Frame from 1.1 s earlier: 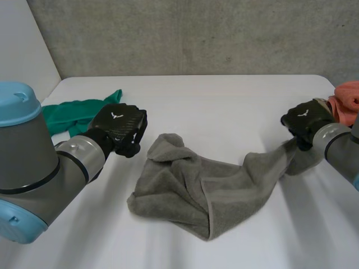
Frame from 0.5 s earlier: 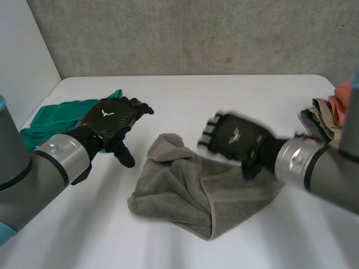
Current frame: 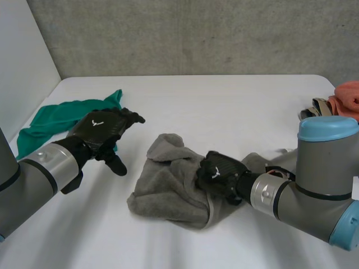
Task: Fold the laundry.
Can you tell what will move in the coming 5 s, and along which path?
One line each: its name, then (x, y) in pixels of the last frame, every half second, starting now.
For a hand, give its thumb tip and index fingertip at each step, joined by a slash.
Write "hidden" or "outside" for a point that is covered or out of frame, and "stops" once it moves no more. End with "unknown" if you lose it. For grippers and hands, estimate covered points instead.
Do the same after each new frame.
gray towel: (209, 180) (215, 172) (225, 156) (250, 112) (245, 125) (240, 132) (225, 145) (206, 163) (205, 164) (201, 166) (197, 168)
left robot hand: (122, 172)/(143, 121) (133, 188)/(153, 144) (136, 173)/(154, 140) (112, 39)/(120, 28) (166, 162)/(180, 126) (183, 174)/(194, 150) (157, 151)/(165, 141) (118, 153)/(129, 135) (116, 166)/(132, 137) (103, 168)/(117, 147) (90, 170)/(101, 157)
right robot hand: (225, 200)/(202, 187) (260, 168)/(244, 155) (287, 142)/(278, 130) outside (298, 78)/(293, 67) (302, 90)/(296, 78) (293, 123)/(286, 112) (276, 159)/(265, 148) (280, 156)/(270, 144) (294, 150)/(282, 138) (307, 145)/(294, 132)

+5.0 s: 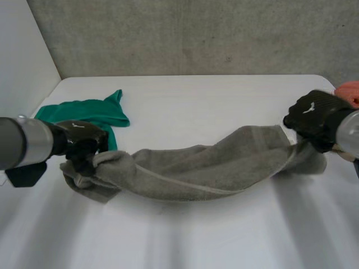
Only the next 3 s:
gray towel: (197, 168) (195, 29) (185, 135) (186, 138) (187, 139) stops
left robot hand: (90, 170)/(101, 157) outside (112, 156)/(118, 143) (102, 165)/(109, 152) (93, 169)/(100, 158) (90, 173)/(97, 162) (90, 175)/(96, 164)
right robot hand: (307, 145)/(294, 132) outside (277, 147)/(268, 135) (288, 163)/(273, 142) (299, 170)/(273, 137) (296, 166)/(274, 143) (289, 169)/(280, 159)

